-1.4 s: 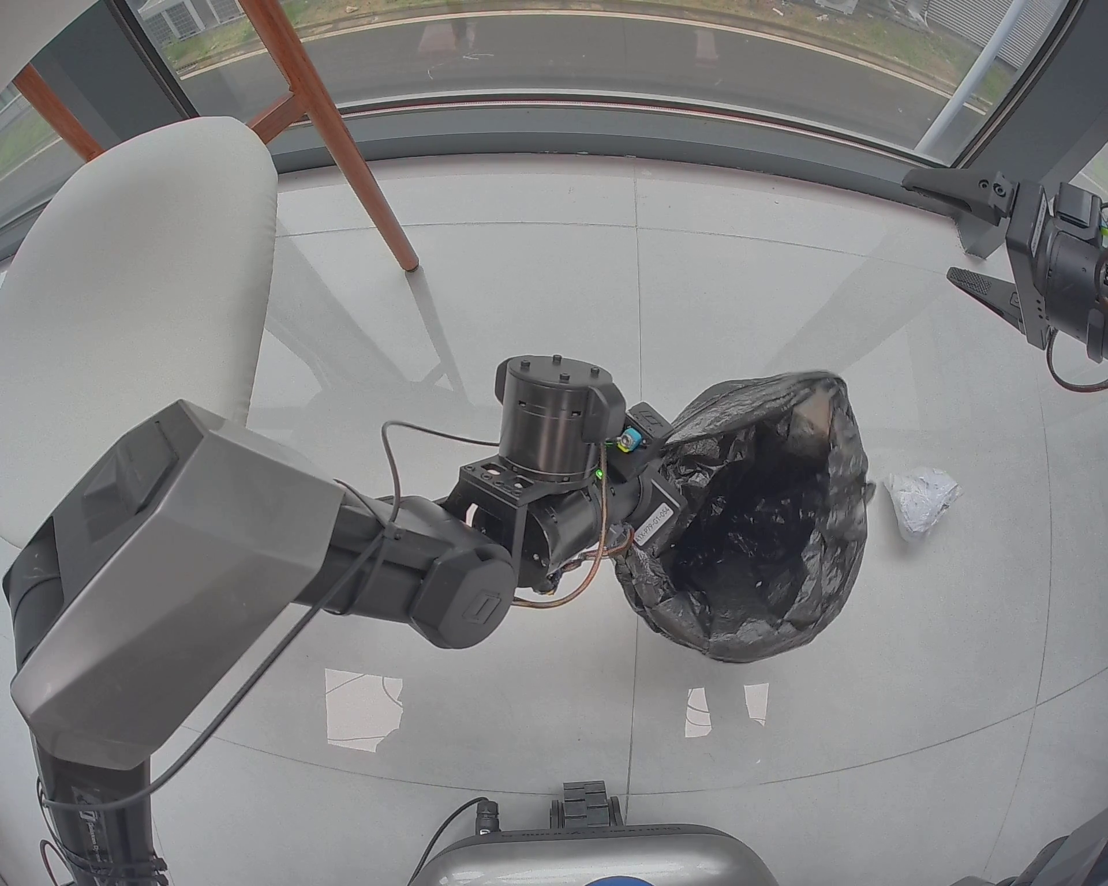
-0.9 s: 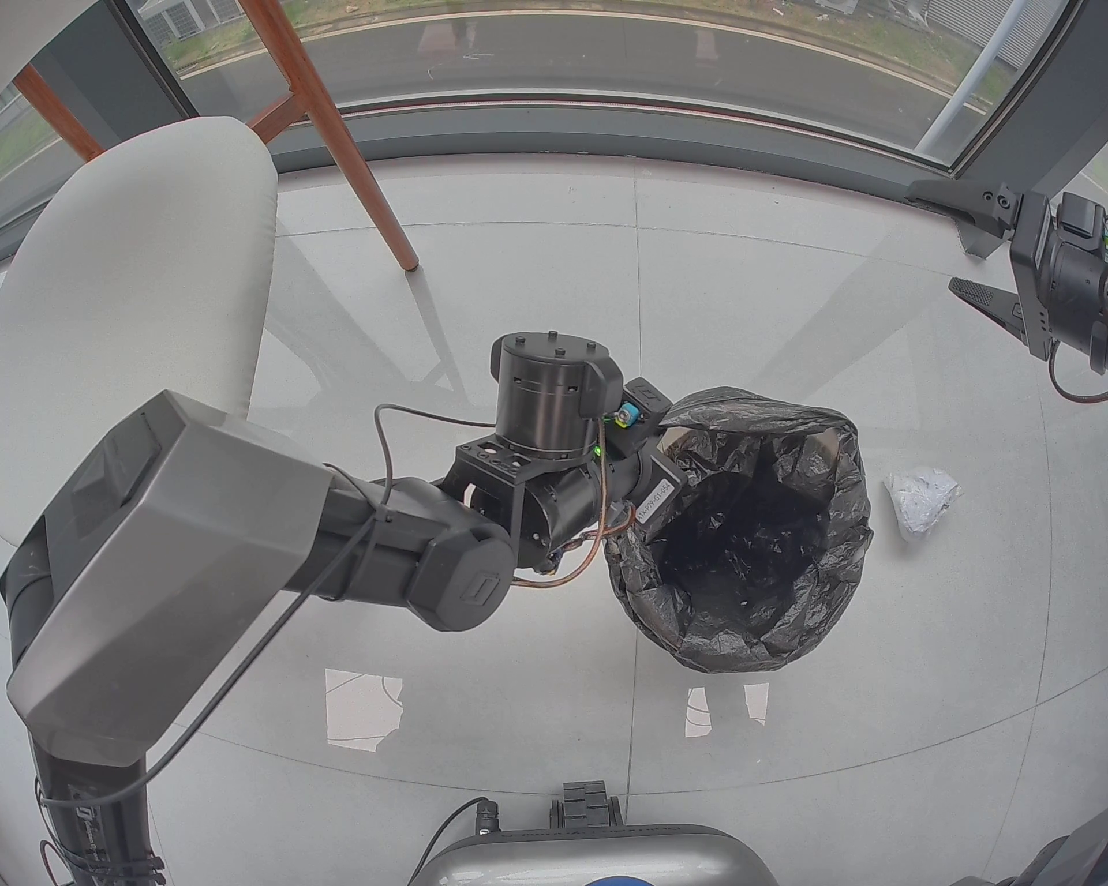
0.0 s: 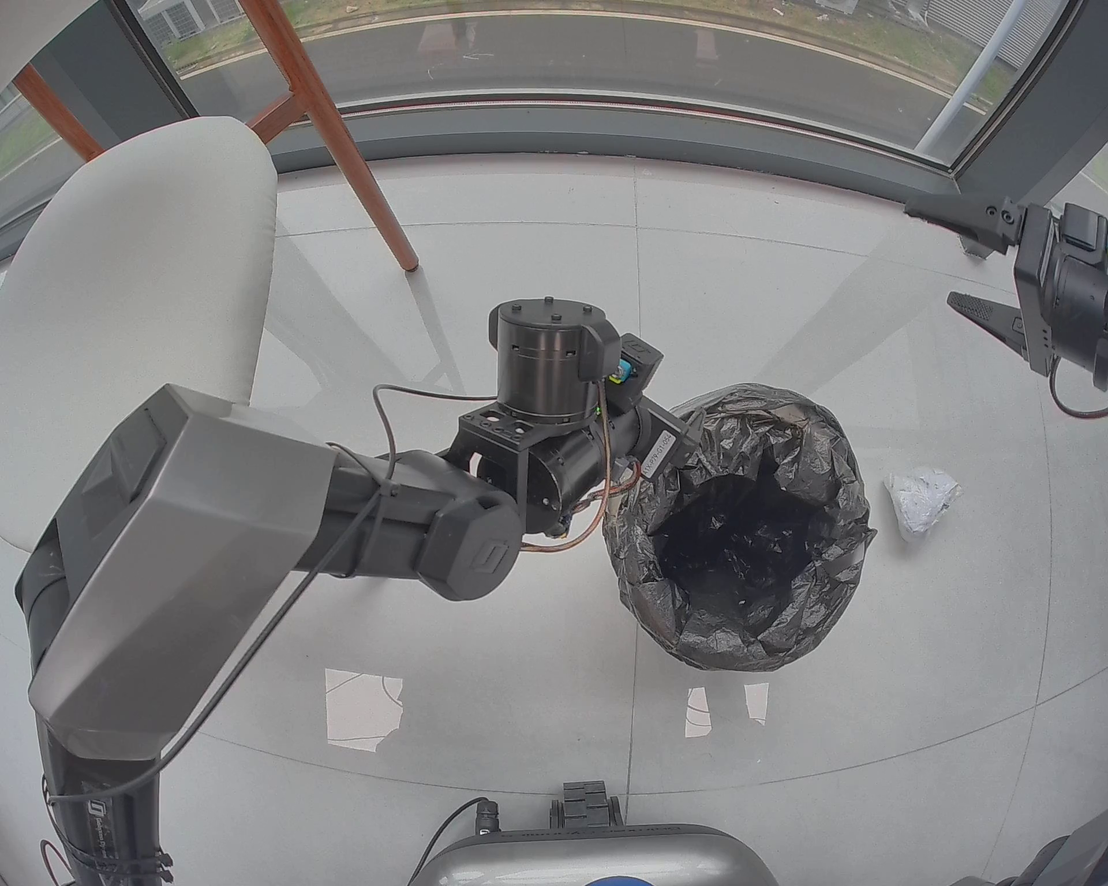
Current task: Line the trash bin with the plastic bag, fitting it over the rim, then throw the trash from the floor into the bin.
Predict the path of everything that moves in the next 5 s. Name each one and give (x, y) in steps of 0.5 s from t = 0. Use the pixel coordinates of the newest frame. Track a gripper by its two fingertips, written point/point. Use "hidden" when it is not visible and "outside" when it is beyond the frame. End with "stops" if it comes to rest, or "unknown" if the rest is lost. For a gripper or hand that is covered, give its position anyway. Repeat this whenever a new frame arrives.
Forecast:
black plastic bin bag: (737, 526) (737, 526) (737, 526) (711, 529) (633, 534) (587, 547) (583, 554) stops
crumpled white paper: (919, 500) (919, 500) (919, 500) (905, 500) (862, 504) (835, 513) (831, 520) (834, 529) (832, 521) (830, 508) (762, 534)
robot's left gripper: (601, 353)/(692, 410) (535, 350)/(636, 394) (404, 369)/(524, 345) (255, 333)/(358, 294) (269, 331)/(372, 292) (274, 314)/(382, 272) (258, 307)/(367, 261) (252, 310)/(361, 263) stops
robot's right gripper: (915, 205)/(955, 296) (904, 354)/(955, 405) (967, 482)/(1014, 502) (944, 512)/(992, 527) (904, 546)/(954, 558) (875, 534)/(924, 546) (841, 485)/(885, 516) (821, 498)/(867, 525) (798, 519)/(846, 542) (823, 510)/(831, 513) (802, 453)/(813, 459)

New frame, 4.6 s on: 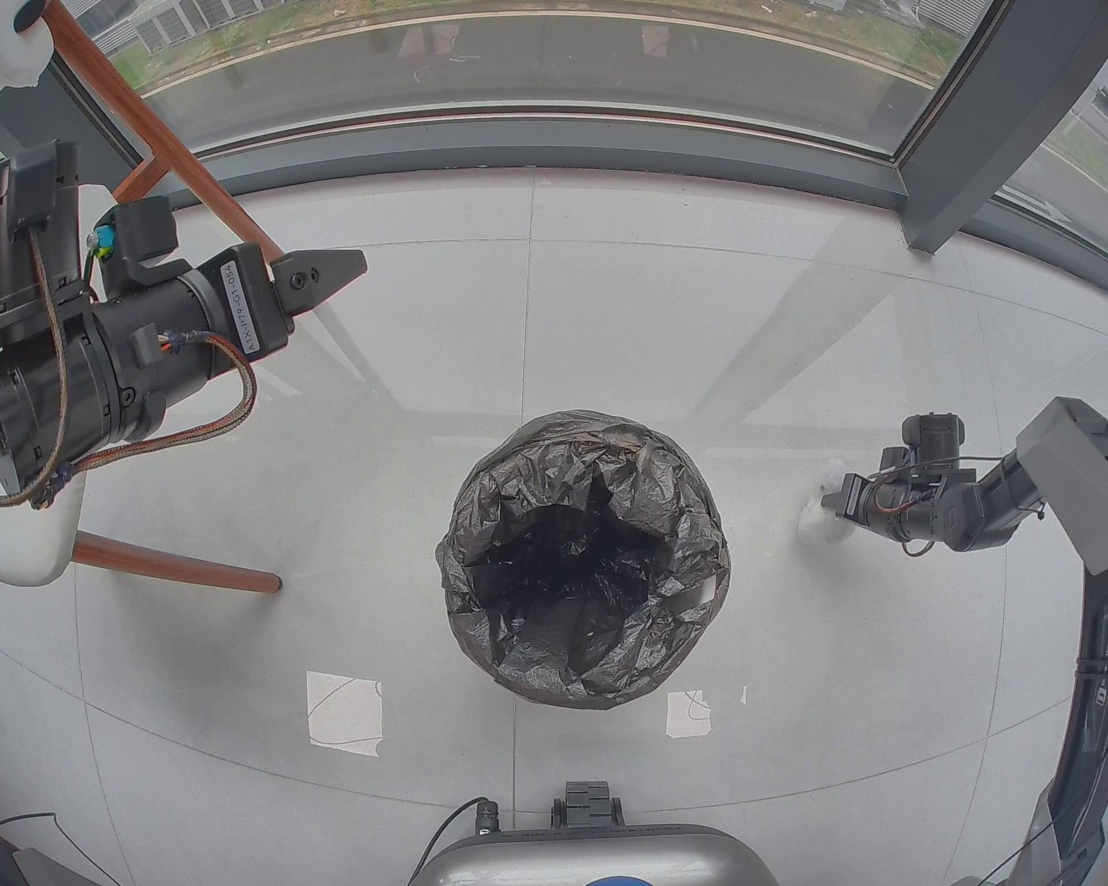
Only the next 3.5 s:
crumpled white paper: (829, 505) (745, 541) (655, 577) (568, 607) (563, 597) stops
robot's left gripper: (247, 311)/(355, 265) (245, 309)/(354, 262) (227, 323)/(333, 275) (222, 321)/(328, 272) (146, 304)/(236, 243) (57, 490)/(125, 465) (66, 713)/(143, 752) (57, 748)/(137, 784)
robot's right gripper: (826, 496)/(835, 500) (779, 463)/(791, 469) (639, 591)/(658, 590) (584, 558)/(700, 554) (956, 403)/(1014, 459) (1087, 576)/outside (1052, 707)/outside (1039, 736)/(1099, 704)

